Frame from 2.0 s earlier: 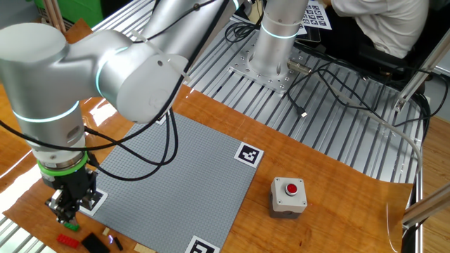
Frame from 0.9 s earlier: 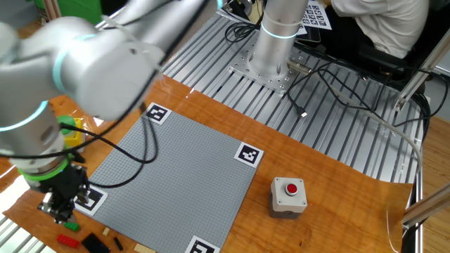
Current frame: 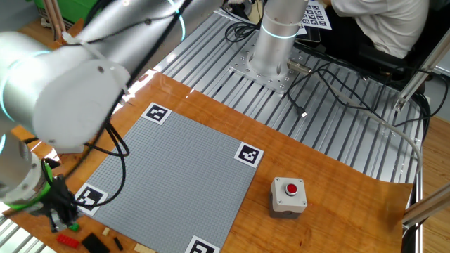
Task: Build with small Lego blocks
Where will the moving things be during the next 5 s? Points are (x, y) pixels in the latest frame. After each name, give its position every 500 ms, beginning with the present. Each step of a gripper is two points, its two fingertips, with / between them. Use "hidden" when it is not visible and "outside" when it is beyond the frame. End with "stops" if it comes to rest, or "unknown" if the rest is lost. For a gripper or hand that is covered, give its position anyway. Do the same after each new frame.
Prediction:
gripper: (81, 217)/(80, 215) (94, 211)/(94, 211) (89, 224)/(89, 224) (80, 228)/(80, 228) (89, 224)/(89, 224) (89, 224)/(89, 224) (93, 219)/(93, 219) (90, 223)/(90, 223) (93, 221)/(93, 221) (93, 221)/(93, 221) (97, 215)/(97, 215)

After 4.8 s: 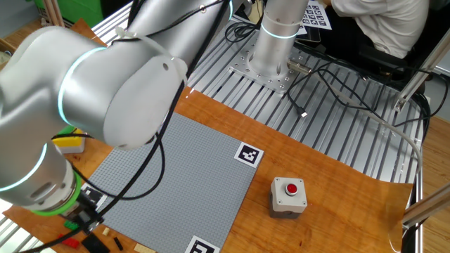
gripper: (98, 215)/(98, 215) (101, 210)/(101, 210) (101, 210)/(101, 210) (103, 207)/(103, 207) (103, 208)/(103, 208) (102, 210)/(102, 210) (102, 209)/(102, 209) (94, 210)/(94, 210) (86, 215)/(86, 215) (88, 217)/(88, 217) (96, 230)/(96, 230)

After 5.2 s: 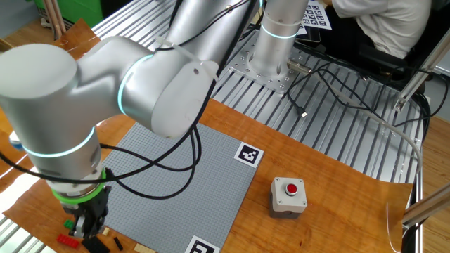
gripper: (99, 231)/(99, 231) (100, 231)/(100, 231) (102, 233)/(102, 233) (104, 237)/(104, 237) (109, 240)/(104, 235) (109, 241)/(103, 236) (107, 238)/(101, 233) stops

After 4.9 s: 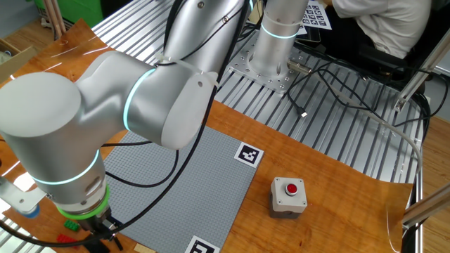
gripper: (105, 236)/(103, 234) (104, 236)/(102, 235) (104, 233)/(102, 232) (112, 224)/(110, 223) (112, 222)/(111, 221) (113, 223)/(111, 222) (114, 223)/(112, 222) (114, 224)/(112, 223) (116, 225)/(112, 222) (120, 227)/(107, 219) (117, 223)/(109, 218)

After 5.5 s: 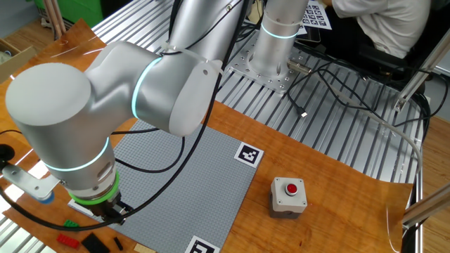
gripper: (114, 220)/(114, 220) (115, 219)/(115, 219) (116, 221)/(116, 221) (117, 220)/(117, 220) (117, 219)/(117, 219) (118, 220)/(118, 220) (118, 215)/(118, 215) (117, 217)/(117, 217) (118, 216)/(118, 216) (119, 218)/(119, 218) (121, 226)/(121, 225)

